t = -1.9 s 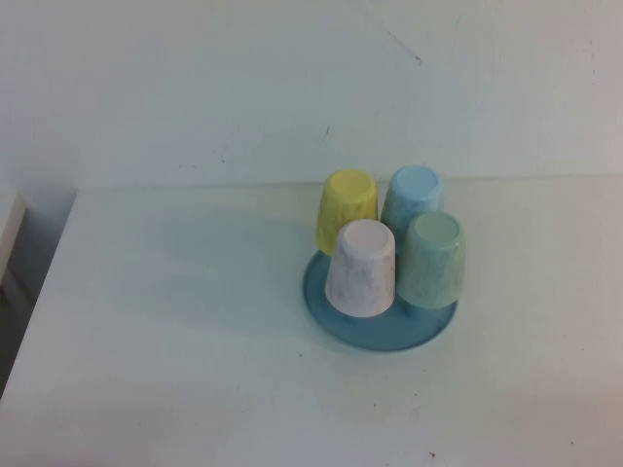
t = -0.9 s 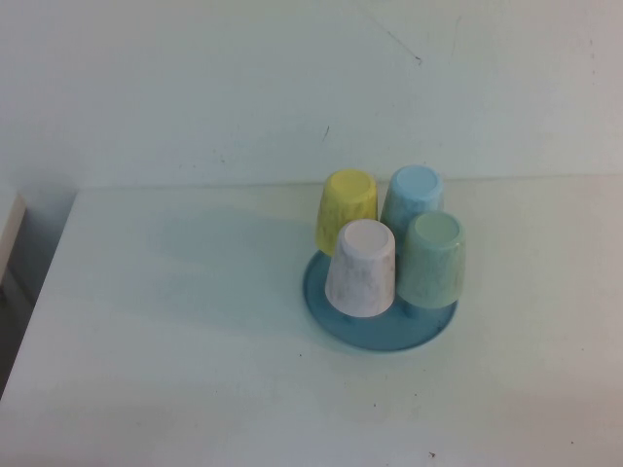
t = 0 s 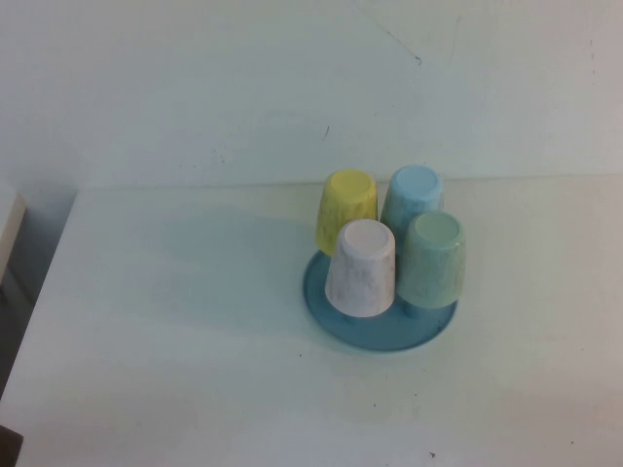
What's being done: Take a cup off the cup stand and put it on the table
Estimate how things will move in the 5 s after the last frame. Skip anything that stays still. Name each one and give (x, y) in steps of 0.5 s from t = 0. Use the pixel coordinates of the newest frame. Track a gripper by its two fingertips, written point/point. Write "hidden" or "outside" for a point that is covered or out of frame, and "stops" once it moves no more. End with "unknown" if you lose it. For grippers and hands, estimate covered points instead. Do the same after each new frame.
pale pink cup: (361, 270) (361, 270) (361, 270) (361, 270) (361, 270) (361, 270) (356, 266) (355, 224) (337, 137) (298, 243) (321, 263)
robot's left gripper: (20, 438)/(20, 438) (36, 429)/(36, 429) (53, 239)/(53, 239) (188, 229)/(189, 230) (313, 227)/(373, 268) (340, 227)/(401, 258) (334, 231)/(391, 260) (337, 209)/(386, 233) (298, 73)/(366, 93) (252, 200)/(319, 215) (269, 338)/(334, 337)

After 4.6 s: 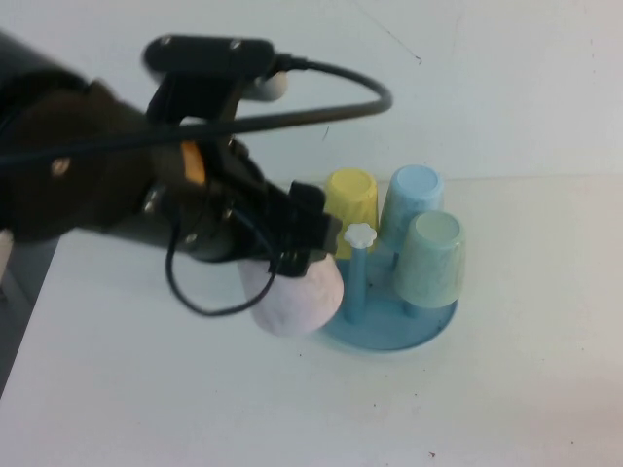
pale pink cup: (289, 274) (330, 260) (370, 245) (405, 242) (416, 220) (409, 205) (398, 197) (394, 196) (498, 221) (555, 255) (595, 289)
robot's left gripper: (246, 229)/(314, 240) (279, 353)/(342, 349) (312, 251)/(350, 212) (364, 249)/(389, 201) (372, 216)/(396, 166) (370, 209)/(393, 158) (368, 203)/(392, 155) (360, 202)/(385, 158) (263, 183)/(276, 148) (169, 212)/(169, 212) (114, 314)/(114, 314)
robot's right gripper: outside outside outside (525, 349)/(544, 302) (459, 277)/(464, 244) (385, 242)/(388, 223) (383, 235)/(384, 229) (382, 236)/(383, 230) (466, 266)/(467, 261) (615, 322)/(617, 318) (591, 318)/(593, 315)

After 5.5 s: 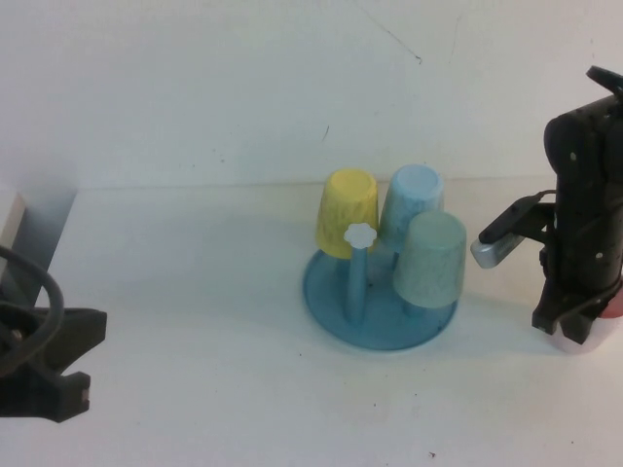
robot's left gripper: (107, 323)/(107, 323) (105, 326)/(105, 326) (33, 367)/(33, 367) (3, 387)/(3, 387) (36, 450)/(36, 450) (37, 453)/(37, 453) (37, 453)/(37, 453) (37, 453)/(37, 453) (37, 453)/(37, 453) (37, 453)/(37, 453) (33, 461)/(33, 461)
robot's right gripper: (578, 338)/(582, 333) (558, 306)/(580, 286) outside outside outside outside outside outside outside stops

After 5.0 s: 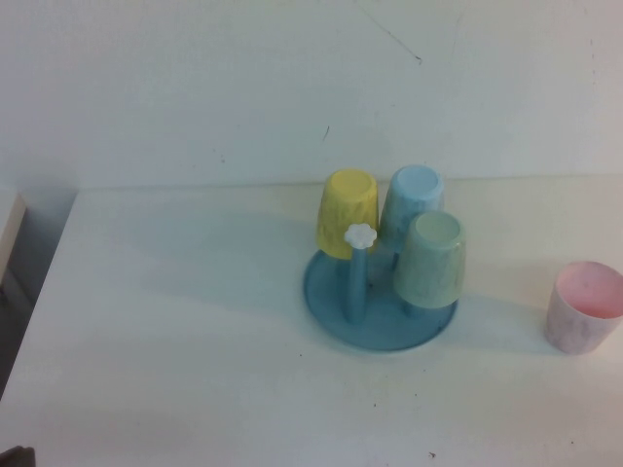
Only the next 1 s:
robot's left gripper: (33, 461)/(33, 461) outside outside

